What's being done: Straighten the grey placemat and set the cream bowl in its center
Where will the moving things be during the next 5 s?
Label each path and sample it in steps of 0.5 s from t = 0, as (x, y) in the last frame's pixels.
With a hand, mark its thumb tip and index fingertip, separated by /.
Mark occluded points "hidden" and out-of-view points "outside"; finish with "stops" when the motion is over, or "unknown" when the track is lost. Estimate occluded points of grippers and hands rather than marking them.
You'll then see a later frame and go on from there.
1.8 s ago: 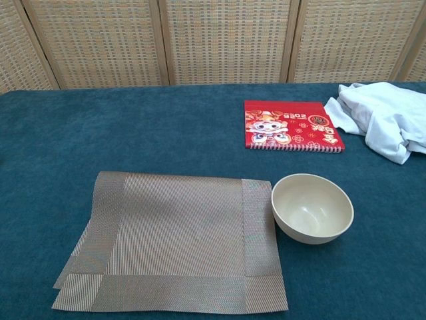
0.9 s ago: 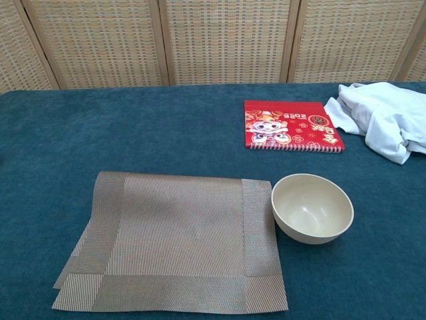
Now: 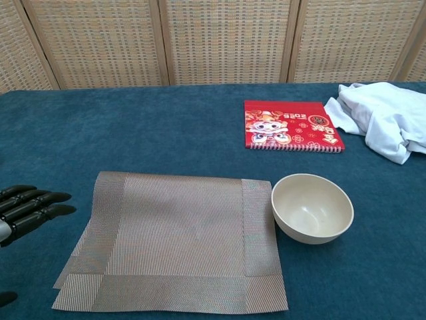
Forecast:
grey woven placemat: (181, 243) (181, 243) (183, 242) (182, 242) (180, 240) (178, 237) (178, 223) (181, 202) (183, 204) (184, 209) (184, 209)
left robot hand: (15, 295)/(74, 209) (46, 304)/(82, 256) (63, 302)/(98, 262) (67, 285)/(90, 271) (70, 250)/(84, 246) (79, 195)/(87, 196) (114, 108)/(123, 97) (135, 90)/(143, 74) (133, 91)/(146, 52) (116, 96)/(132, 35) (89, 101)/(103, 35)

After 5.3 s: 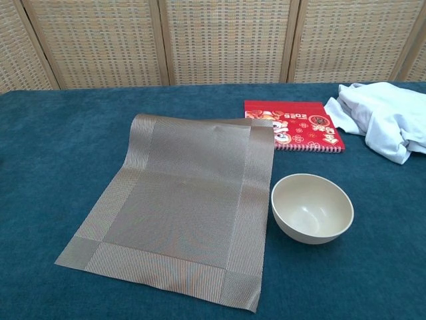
cream bowl: (312, 209) (312, 209) (305, 207) (294, 205) (308, 209) (310, 209) (304, 199) (306, 171) (314, 125) (322, 113) (331, 122)
right robot hand: outside outside (391, 276)/(349, 213) (368, 261)/(332, 203) (366, 261)/(332, 203) (335, 267)/(313, 221) (323, 233)/(316, 210) (330, 195)/(325, 176) (329, 146)/(326, 126) (331, 130)/(328, 107) (340, 139)/(333, 110)

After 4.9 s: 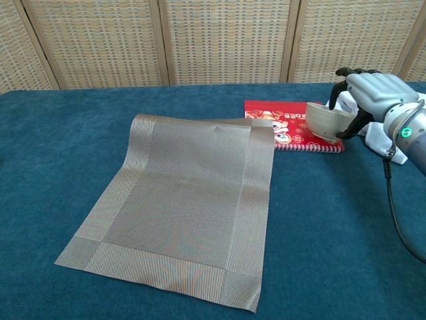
right robot hand: (338, 135)/(331, 108) (355, 165)/(342, 121) (326, 235)/(303, 175) (312, 269)/(287, 204) (304, 287)/(281, 219) (296, 298)/(276, 228) (283, 300)/(268, 233) (267, 295)/(257, 233) (256, 292)/(252, 227) (256, 279)/(250, 228) (259, 277)/(257, 246)

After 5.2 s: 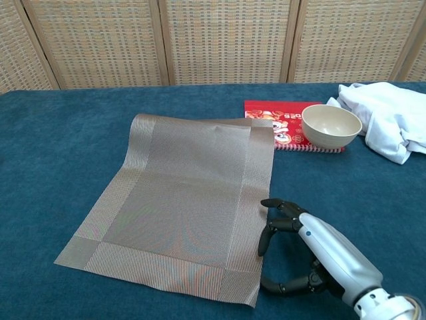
grey woven placemat: (184, 209) (184, 208) (183, 206) (183, 204) (186, 201) (207, 197) (253, 191) (301, 194) (320, 197) (321, 202) (321, 203)
cream bowl: (331, 126) (331, 126) (331, 126) (331, 126) (331, 126) (331, 126) (331, 126) (346, 123) (350, 121) stops
right robot hand: (259, 279)/(261, 254) (252, 281)/(253, 252) (255, 272)/(255, 257) (260, 268)/(259, 257) (270, 257)/(271, 248) (310, 213)/(315, 206) (368, 174)/(373, 166) outside outside outside outside

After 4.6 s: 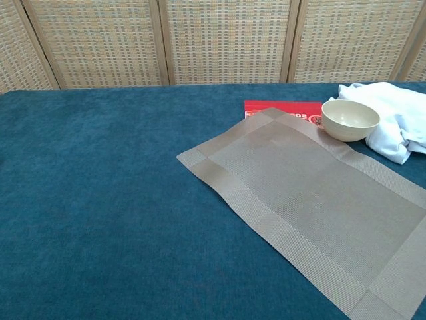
grey woven placemat: (321, 203) (321, 203) (321, 203) (321, 203) (321, 203) (321, 203) (322, 203) (322, 203) (319, 207) (307, 207) (289, 209)
left robot hand: outside outside (67, 132)/(94, 60) (134, 143)/(167, 84) (168, 157)/(205, 107) (169, 161)/(209, 115) (181, 161)/(219, 121) (192, 159)/(224, 128) (197, 155)/(215, 138) (184, 148)/(197, 136) (156, 155)/(170, 143)

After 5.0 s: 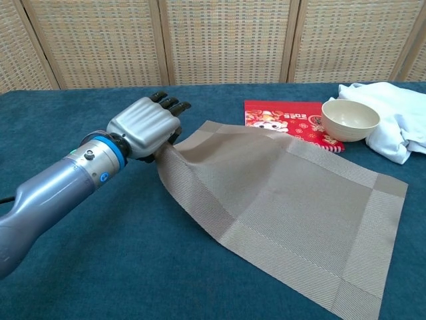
grey woven placemat: (289, 209) (266, 215) (255, 227) (246, 236) (236, 241) (231, 243) stops
left robot hand: (156, 155)/(170, 143) (124, 179)/(139, 167) (102, 215)/(123, 202) (84, 242)/(112, 226) (67, 251)/(128, 209) (50, 244)/(126, 174) (34, 177)/(79, 96) (19, 92)/(26, 8) (8, 81)/(9, 0) stops
right robot hand: outside outside outside outside outside outside outside outside (403, 111)/(395, 74) (382, 127)/(374, 97) (368, 134)/(364, 110)

